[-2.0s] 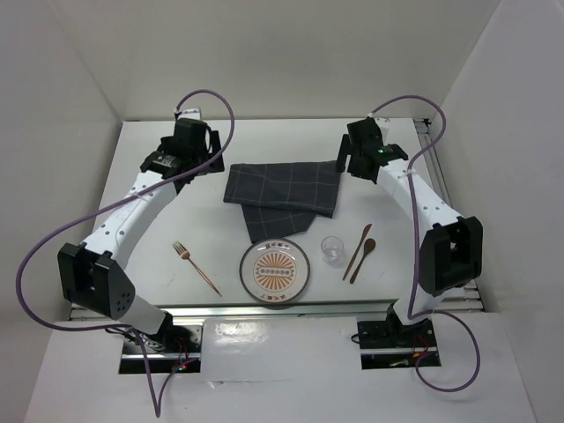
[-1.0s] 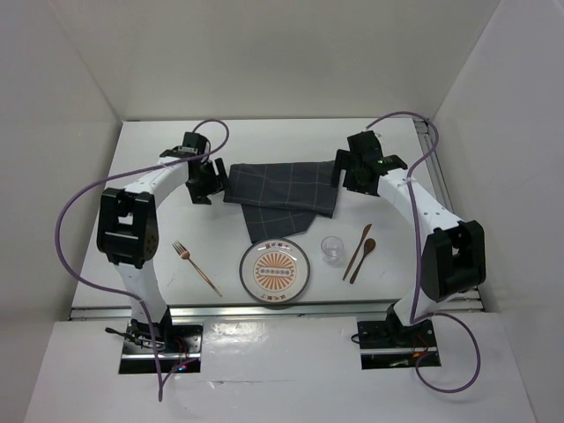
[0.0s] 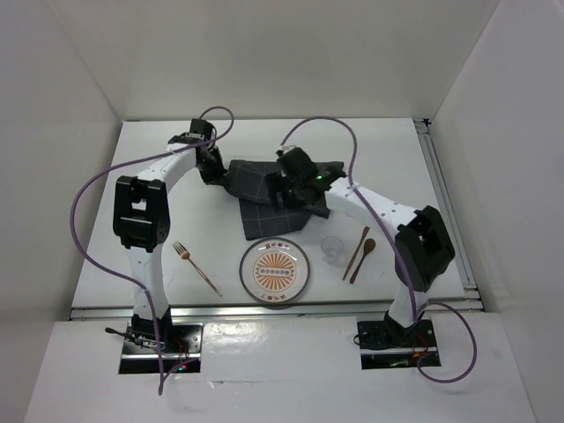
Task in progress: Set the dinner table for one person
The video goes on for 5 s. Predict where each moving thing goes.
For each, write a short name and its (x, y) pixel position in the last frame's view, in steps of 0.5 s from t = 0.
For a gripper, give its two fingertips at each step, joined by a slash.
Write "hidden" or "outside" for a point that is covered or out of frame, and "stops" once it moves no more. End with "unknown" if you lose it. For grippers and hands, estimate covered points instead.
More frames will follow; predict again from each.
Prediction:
dark checked cloth placemat: (282, 194) (283, 192) (282, 191) (268, 171) (276, 166) (286, 156) (284, 164) (291, 123) (271, 159) (277, 180) (277, 180)
robot's left gripper: (226, 184)/(226, 184) (227, 174)/(227, 174) (229, 168)/(229, 168) (215, 128)/(215, 128) (211, 155)/(211, 155) (183, 127)/(183, 127) (184, 122)/(184, 122) (200, 88)/(200, 88) (196, 186)/(195, 159) (204, 181)/(204, 181) (229, 206)/(229, 206)
robot's right gripper: (274, 207)/(298, 201) (239, 230)/(253, 223) (247, 228)/(248, 228) (309, 178)/(309, 178) (328, 155)/(328, 155) (350, 119)/(350, 119) (350, 109)/(350, 109) (356, 81)/(356, 81) (332, 155)/(349, 155) (332, 189)/(333, 189) (331, 197)/(331, 197)

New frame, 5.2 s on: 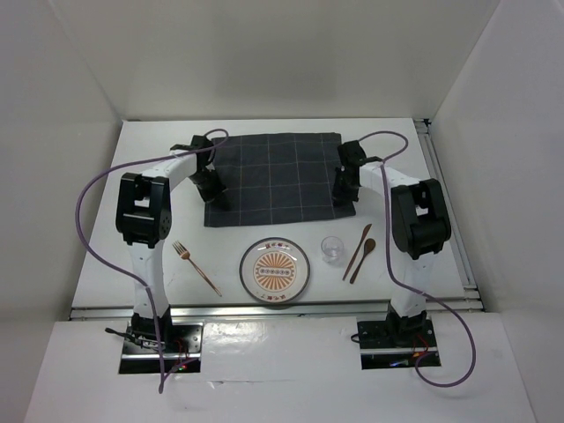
dark checked cloth placemat: (277, 180) (277, 186) (276, 190) stops
plate with orange sunburst: (275, 271) (275, 271) (275, 271) (275, 271) (275, 271) (277, 271) (278, 268) (275, 221) (277, 187) stops
clear drinking glass: (332, 249) (332, 249) (332, 249) (332, 249) (332, 249) (332, 249) (332, 249) (332, 249) (332, 249) (332, 249) (333, 233)
robot's left gripper: (227, 208)/(227, 208) (225, 215)/(225, 215) (220, 223)/(220, 223) (214, 197)/(222, 194) (223, 270)/(245, 265) (239, 277)/(254, 273) (247, 274)/(249, 273) (240, 204)/(242, 203) (254, 192)/(256, 191) (252, 191)/(254, 189) (242, 208)/(256, 201)
robot's right gripper: (336, 204)/(336, 204) (338, 217)/(338, 217) (334, 222)/(334, 222) (328, 191)/(350, 197) (332, 194)/(359, 200) (331, 195)/(360, 202) (332, 197)/(360, 204) (332, 197)/(361, 204) (334, 198)/(363, 205) (337, 229)/(359, 235) (335, 248)/(352, 253)

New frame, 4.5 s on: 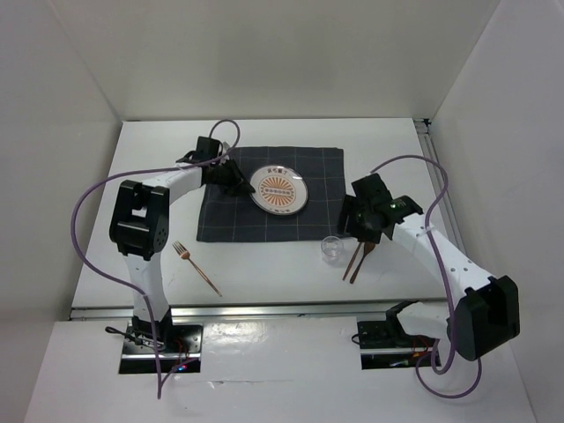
clear drinking glass: (332, 249) (333, 232) (333, 215) (325, 162) (325, 149) (328, 153) stops
copper fork: (196, 267) (196, 267) (196, 267) (196, 267) (196, 267) (196, 267) (196, 267) (194, 266) (199, 242) (219, 199) (233, 197)
robot's left gripper: (252, 192)/(254, 191) (241, 208)/(256, 201) (216, 188)/(233, 182) (198, 215)/(216, 208) (189, 238)/(207, 230) (187, 248)/(204, 239) (186, 268)/(206, 256) (190, 277)/(204, 266) (188, 245)/(188, 245) (231, 183)/(231, 183) (232, 192)/(232, 192)
robot's right gripper: (337, 232)/(359, 238) (335, 249)/(351, 254) (345, 238)/(345, 238) (336, 159)/(336, 159) (334, 148)/(334, 148) (332, 156)/(340, 158) (324, 142)/(348, 149) (335, 117)/(363, 124) (341, 138)/(368, 145) (363, 180)/(391, 190) (358, 229)/(377, 241)

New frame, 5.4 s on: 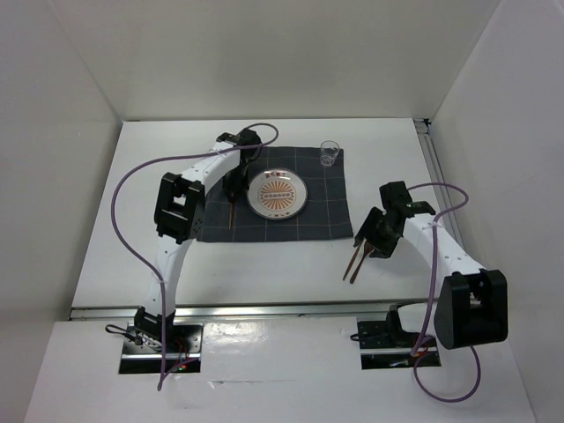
brown wooden spoon: (363, 259) (363, 259) (361, 258) (362, 257) (365, 259) (359, 228) (322, 201) stops
copper knife: (358, 251) (358, 251) (358, 251) (358, 251) (358, 251) (358, 251) (358, 251) (358, 251) (358, 251) (357, 245) (355, 215)
robot's left gripper: (229, 199)/(234, 200) (216, 185)/(240, 185) (205, 167)/(231, 163) (207, 174)/(233, 171) (209, 174)/(234, 171) (212, 173)/(237, 170) (211, 175)/(235, 172) (209, 179)/(233, 177) (214, 179)/(238, 176) stops
robot's right gripper: (356, 245)/(370, 255) (360, 262)/(369, 268) (359, 262)/(366, 267) (359, 250)/(368, 258) (363, 259)/(366, 261) (357, 213)/(357, 213) (322, 202)/(322, 202) (323, 193)/(342, 196) (350, 248)/(366, 256) (354, 253)/(355, 254) (354, 211)/(355, 212)

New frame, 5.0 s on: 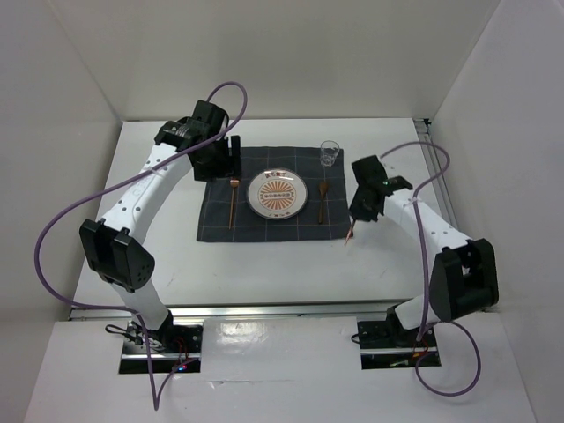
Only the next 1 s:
copper knife: (356, 216) (335, 189) (334, 195)
robot's right gripper: (356, 217)/(357, 218) (333, 191)/(335, 191) (325, 193)/(344, 195)

